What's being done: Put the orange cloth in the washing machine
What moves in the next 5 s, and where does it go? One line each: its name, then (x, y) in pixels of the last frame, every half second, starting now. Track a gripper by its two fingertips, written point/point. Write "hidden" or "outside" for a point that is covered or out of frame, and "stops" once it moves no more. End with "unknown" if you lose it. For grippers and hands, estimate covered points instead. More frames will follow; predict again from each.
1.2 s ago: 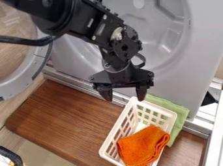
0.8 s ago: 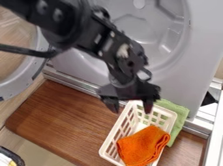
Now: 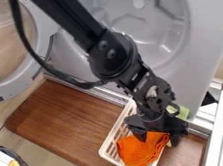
orange cloth: (142, 146) (141, 147) (136, 145) (123, 118) (118, 86) (115, 57) (124, 55) (126, 59) (128, 62) (129, 61) (130, 60)
black robot gripper: (143, 141)/(175, 146) (153, 142)/(164, 144) (138, 133)/(144, 133) (115, 102)/(121, 101) (114, 69)/(120, 68) (118, 39)/(125, 38) (134, 39)/(140, 38) (136, 49)/(145, 47) (135, 56)/(151, 51) (130, 55)/(154, 47) (121, 59)/(148, 51)

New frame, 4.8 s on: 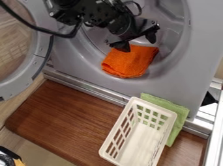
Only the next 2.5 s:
black robot gripper: (129, 52)/(153, 43) (111, 70)/(139, 63) (102, 83)/(132, 78) (97, 95)/(128, 92) (93, 102)/(125, 101) (93, 102)/(125, 101)

